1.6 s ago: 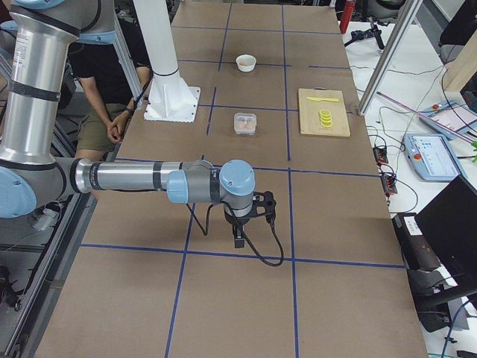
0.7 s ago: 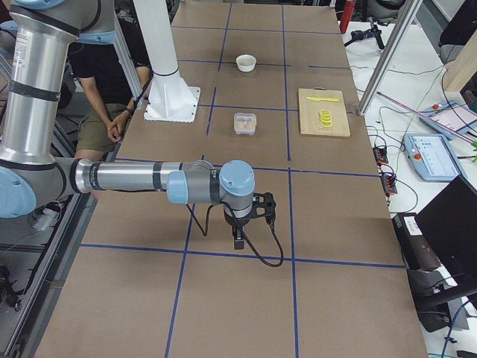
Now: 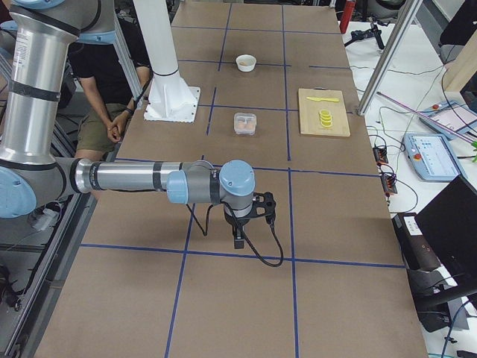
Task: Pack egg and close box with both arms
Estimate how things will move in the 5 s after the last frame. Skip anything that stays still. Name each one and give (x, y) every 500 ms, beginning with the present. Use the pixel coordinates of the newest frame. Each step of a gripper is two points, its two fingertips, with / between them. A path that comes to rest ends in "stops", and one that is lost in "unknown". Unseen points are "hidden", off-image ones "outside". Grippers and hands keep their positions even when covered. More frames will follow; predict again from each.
robot's left gripper: outside outside outside/(266, 1) (270, 16)/(262, 18) (262, 33)/(253, 34) (257, 51)/(249, 51) (252, 58)/(244, 58) (248, 60)/(240, 61) (246, 63)/(239, 63) stops
robot's right gripper: (236, 218)/(238, 243) (236, 217)/(238, 243) (236, 216)/(238, 241) (236, 210)/(238, 235) stops

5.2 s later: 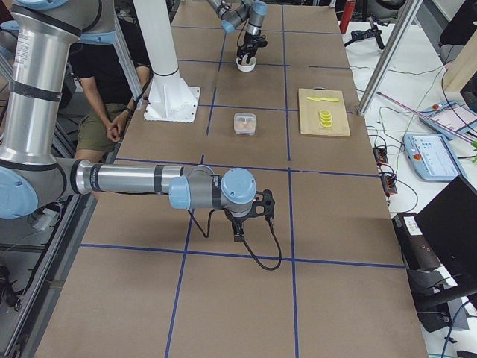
brown egg: (244, 64) (244, 64) (244, 64) (244, 64) (245, 64) (246, 64) (246, 64) (247, 62) (249, 63) (252, 65) (248, 82)
robot's left gripper: (244, 65)/(236, 66) (244, 65)/(237, 66) (244, 66)/(237, 66) (244, 66)/(237, 66) (246, 66)/(239, 67) (246, 66)/(239, 68) (245, 67)/(239, 68) (245, 66)/(239, 67) (247, 60)/(241, 61) (252, 63)/(247, 64) (245, 87)/(241, 89)

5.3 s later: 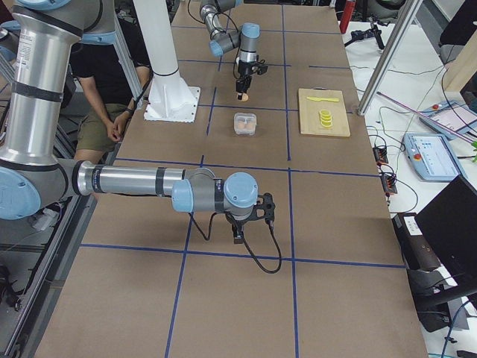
brown egg: (244, 97) (243, 106) (242, 114) (241, 121) (241, 121) hidden hidden hidden (241, 121) stops
robot's left gripper: (240, 102)/(237, 104) (240, 112)/(237, 115) (240, 113)/(237, 116) (243, 111)/(238, 116) (248, 104)/(242, 108) (259, 74)/(252, 78) (274, 48)/(266, 53) (282, 32)/(272, 38) (284, 13)/(275, 21) outside/(278, 5) outside
robot's right gripper: (235, 210)/(236, 235) (235, 209)/(237, 235) (235, 209)/(237, 234) (235, 209)/(237, 234) (238, 201)/(239, 226) (253, 173)/(252, 194) (255, 133)/(251, 150) (247, 97)/(242, 112) (258, 91)/(250, 107) (260, 126)/(253, 145) (246, 184)/(243, 207)

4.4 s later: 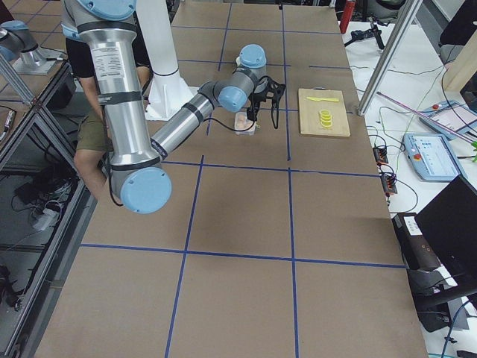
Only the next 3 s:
robot's left gripper: outside/(278, 8) outside outside outside/(267, 0) stops
robot's right gripper: (262, 112)/(254, 130) (249, 170)/(246, 193) (240, 200)/(238, 225) stops

